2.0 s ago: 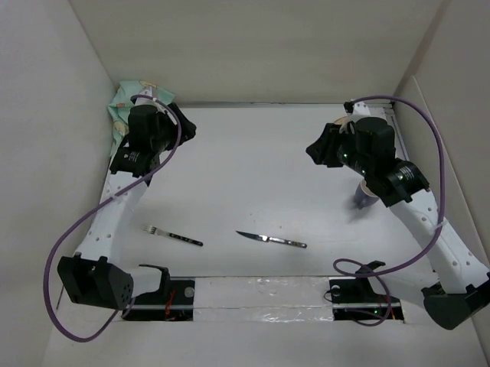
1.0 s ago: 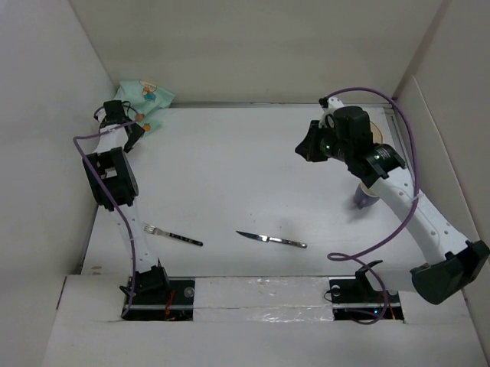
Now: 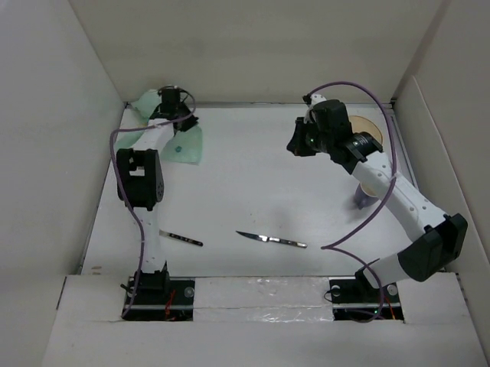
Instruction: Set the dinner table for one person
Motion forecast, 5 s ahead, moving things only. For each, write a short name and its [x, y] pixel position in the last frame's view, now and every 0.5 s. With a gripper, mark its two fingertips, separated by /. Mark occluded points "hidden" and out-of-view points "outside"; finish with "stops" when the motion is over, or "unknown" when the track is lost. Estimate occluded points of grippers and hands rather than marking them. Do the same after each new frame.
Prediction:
green patterned placemat: [162, 131] [226, 144] [228, 143] [229, 143] [233, 143] [241, 149] [241, 150] [241, 150] [249, 146] [229, 112] [223, 101]
robot's left gripper: [195, 123]/[197, 121] [247, 142]/[259, 138] [209, 129]/[225, 124] [191, 175]/[204, 169] [249, 181]/[252, 180] [228, 160]/[241, 151] [182, 180]/[194, 167] [190, 168]/[198, 159] [193, 141]/[194, 139] [165, 69]/[167, 67] [164, 46]/[166, 43]
robot's right gripper: [287, 146]/[287, 146] [282, 149]/[292, 148] [282, 170]/[282, 170] [264, 179]/[271, 178] [272, 178]/[282, 177] [290, 177]/[291, 177] [265, 198]/[278, 195] [263, 197]/[271, 195] [275, 169]/[275, 169] [312, 98]/[312, 98] [300, 63]/[300, 63]

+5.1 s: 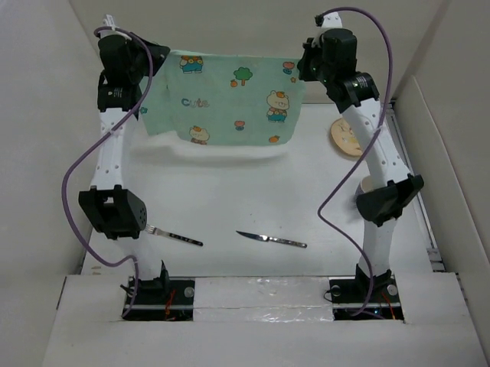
green patterned placemat: [222, 99] [242, 138] [246, 160] [250, 163] [250, 163] [249, 163] [248, 166] [252, 172] stops
robot's left gripper: [165, 49]/[166, 47] [188, 164]/[189, 162] [170, 189]/[183, 176] [164, 194]/[179, 183] [172, 201]/[176, 198] [172, 203]/[174, 201] [167, 201]/[169, 200] [171, 205]/[173, 204] [166, 208]/[176, 201] [180, 154]/[182, 153] [197, 147]/[208, 143]
robot's right gripper: [302, 64]/[302, 64] [305, 158]/[305, 158] [316, 178]/[318, 178] [315, 177]/[331, 178] [311, 191]/[331, 196] [319, 189]/[325, 191] [325, 197]/[325, 197] [328, 205]/[328, 205] [324, 204]/[334, 208] [346, 134]/[346, 134] [378, 141]/[384, 150]

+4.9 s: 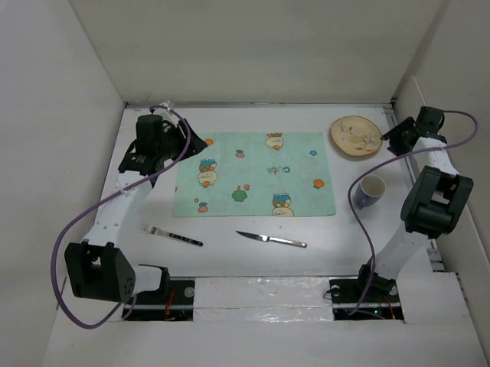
beige round plate: [356, 136] [356, 136] [355, 135] [353, 125] [310, 100] [264, 155] [253, 173] stops
robot's left gripper: [194, 148]/[206, 144] [200, 149]/[211, 145] [199, 146]/[209, 143] [191, 140]/[201, 137] [192, 125]/[202, 122] [194, 136]/[204, 133] [197, 142]/[207, 139] [197, 149]/[207, 146] [202, 159]/[204, 158] [204, 171]/[211, 169] [205, 172]/[212, 170]
robot's right gripper: [381, 138]/[387, 146] [370, 150]/[375, 161] [368, 149]/[369, 151] [367, 136]/[367, 136] [323, 110]/[323, 110] [279, 163]/[279, 163] [274, 170]/[274, 170] [272, 169]/[279, 171] [343, 134]/[343, 134] [364, 172]/[376, 178] [362, 182]/[362, 182]

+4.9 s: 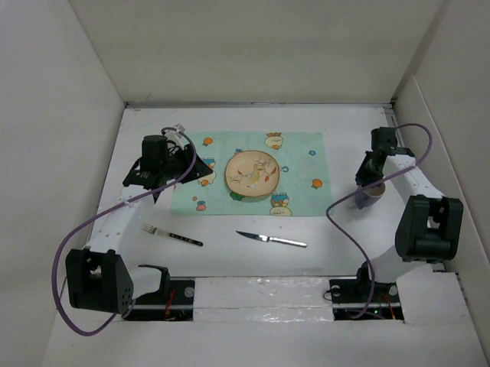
purple mug: [369, 193] [338, 159] [316, 139] [314, 137] [311, 136] [311, 136] [311, 136] [311, 136] [311, 136] hidden hidden
table knife: [271, 239] [271, 239] [271, 239] [271, 239] [271, 239] [271, 239] [271, 239] [272, 237] [265, 248] [282, 199] [296, 169]
robot's left gripper: [205, 172]/[212, 170] [205, 172]/[212, 170] [203, 170]/[211, 168] [202, 168]/[210, 167] [203, 163]/[211, 161] [204, 149]/[212, 147] [203, 147]/[212, 145] [195, 143]/[204, 142] [193, 147]/[203, 146] [191, 149]/[201, 146] [189, 154]/[199, 152]
robot's right gripper: [360, 184]/[362, 185] [344, 134]/[344, 134] [307, 135]/[307, 135] [305, 133]/[305, 133] [298, 121]/[311, 122] [289, 184]/[294, 182] [277, 244]/[293, 236] [273, 241]/[283, 235] [269, 257]/[269, 256] [277, 176]/[278, 175] [300, 175]/[301, 175]

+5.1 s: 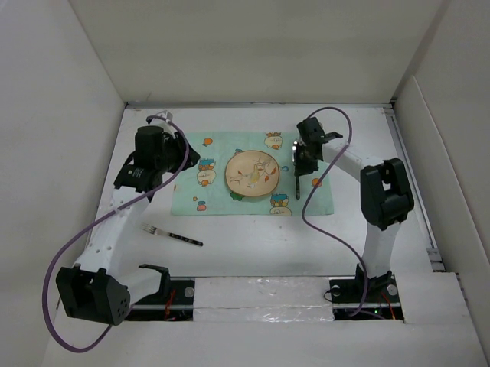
dark-handled fork: [172, 236] [172, 236] [172, 236] [172, 236] [172, 236] [172, 236] [172, 236] [169, 219] [157, 180] [173, 169] [199, 169]
robot's left gripper: [189, 158]/[198, 155] [187, 161]/[197, 157] [177, 178]/[182, 174] [173, 227]/[181, 216] [170, 238]/[177, 226] [169, 236]/[175, 222] [179, 243]/[183, 230] [182, 234]/[184, 230] [165, 192]/[168, 188] [178, 177]/[182, 176] [198, 176]/[202, 175]
robot's right gripper: [298, 174]/[299, 174] [296, 177]/[297, 177] [288, 173]/[300, 174] [278, 190]/[288, 189] [275, 193]/[284, 191] [277, 173]/[286, 171] [280, 171]/[289, 169] [284, 171]/[294, 170] [285, 169]/[295, 168] [296, 174]/[296, 174] [303, 172]/[313, 173]

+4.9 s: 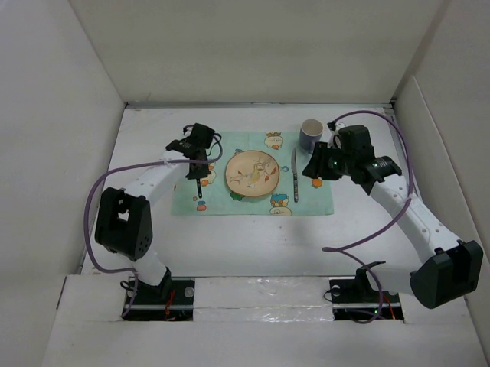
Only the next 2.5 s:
dark-handled fork: [197, 169] [210, 166] [211, 171] stops
robot's left gripper: [197, 177]/[201, 176] [208, 173]/[212, 173] [209, 178]/[213, 178] [208, 182]/[214, 183] [200, 159]/[215, 158] [140, 99]/[164, 86]
robot's right gripper: [303, 172]/[312, 173] [305, 173]/[315, 174] [308, 176]/[318, 177] [309, 176]/[319, 177] [314, 169]/[315, 169] [377, 80]/[386, 83]

